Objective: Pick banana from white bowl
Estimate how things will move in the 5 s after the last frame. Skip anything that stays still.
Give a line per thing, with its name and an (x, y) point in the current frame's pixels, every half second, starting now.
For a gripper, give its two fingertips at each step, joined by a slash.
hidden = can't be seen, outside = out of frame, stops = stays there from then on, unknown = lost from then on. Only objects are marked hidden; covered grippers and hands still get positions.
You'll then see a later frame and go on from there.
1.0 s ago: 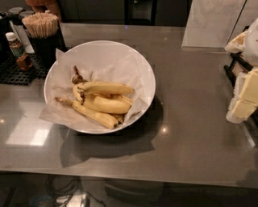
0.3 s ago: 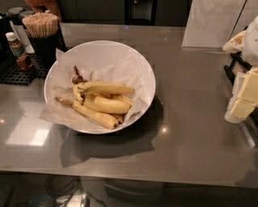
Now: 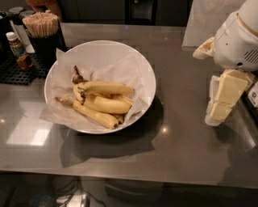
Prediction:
yellow banana: (103, 89) (103, 89) (103, 89) (103, 89) (103, 89) (103, 89) (103, 89) (103, 89) (105, 93) (98, 91) (92, 93)
robot gripper: (194, 56)/(211, 123) (145, 60)/(169, 120) (108, 61)/(133, 114) (96, 65)/(115, 108) (98, 67)/(110, 103) (100, 72)/(111, 107) (100, 77)/(109, 108) (102, 80)/(108, 107) (105, 86)/(108, 106) (100, 83)/(100, 98) (97, 83)/(96, 100)

